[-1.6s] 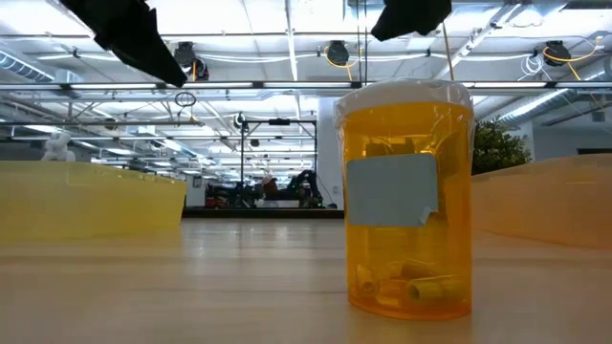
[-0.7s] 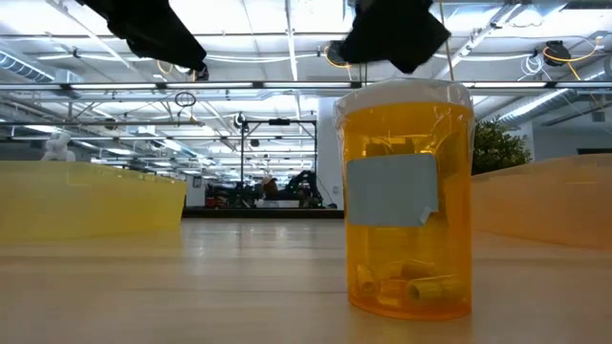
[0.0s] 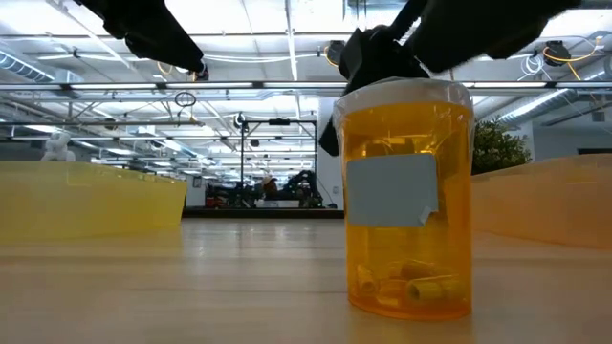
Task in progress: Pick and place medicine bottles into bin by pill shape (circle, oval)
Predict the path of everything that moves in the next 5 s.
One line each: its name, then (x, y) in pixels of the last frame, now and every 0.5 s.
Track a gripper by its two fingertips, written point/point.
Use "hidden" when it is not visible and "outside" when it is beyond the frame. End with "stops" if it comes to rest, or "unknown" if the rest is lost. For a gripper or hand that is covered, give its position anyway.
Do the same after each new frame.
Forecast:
amber pill bottle with white cap: (406, 199) (403, 199) (401, 199) (401, 199) (400, 199) (405, 182) (453, 102) (494, 40) (514, 61) (553, 121) (558, 180)
robot's right gripper: (447, 45)/(350, 139) (459, 106)/(360, 166) (437, 108)/(351, 164) (435, 107)/(352, 164) (435, 106)/(353, 165) (419, 119)/(361, 160) (443, 54)/(384, 108) outside/(463, 30) (513, 24)/(479, 48) (552, 84)/(526, 104) (555, 157)/(536, 165)

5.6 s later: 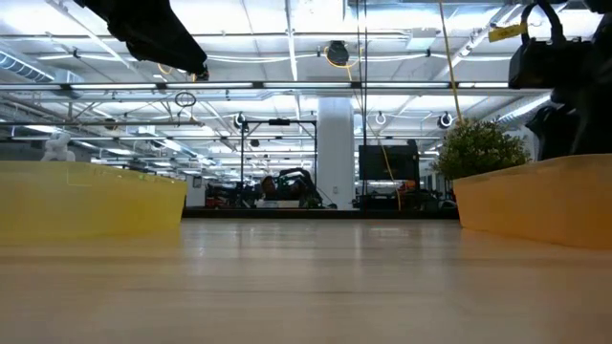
robot's right gripper: (571, 171)/(544, 179) (557, 104)/(533, 128) (564, 34)/(521, 75) outside outside outside outside outside outside outside outside

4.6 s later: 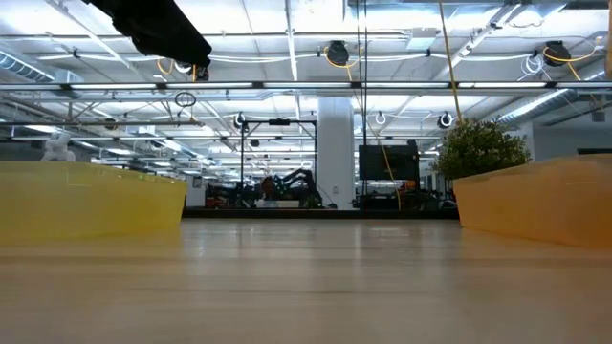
robot's left gripper: (210, 64)/(211, 53) (211, 63)/(211, 53) (212, 62)/(213, 51) (213, 60)/(214, 49) (220, 48)/(221, 37) (225, 14)/(225, 3) (215, 61)/(215, 60) (212, 54)/(212, 53) (190, 62)/(190, 62) (187, 62)/(187, 62) (182, 55)/(182, 54)
robot's right gripper: outside outside outside outside outside (537, 4)/(513, 19) (533, 15)/(531, 16) (534, 24)/(534, 24) (524, 39)/(524, 39) (503, 63)/(503, 63) (499, 74)/(499, 74)

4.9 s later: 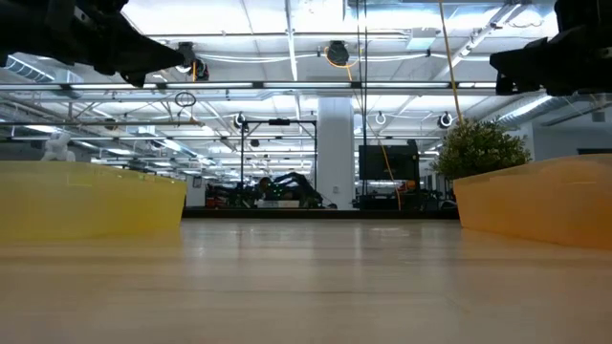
robot's left gripper: (185, 58)/(185, 58) (170, 48)/(170, 48) (161, 39)/(161, 38) (151, 51)/(150, 51) (138, 60)/(138, 60) (145, 82)/(144, 82) (134, 70)/(134, 70) (143, 83)/(143, 83) (147, 88)/(146, 87) stops
robot's right gripper: (497, 70)/(497, 70) (505, 66)/(505, 66) (494, 76)/(494, 76) (492, 87)/(492, 87) stops

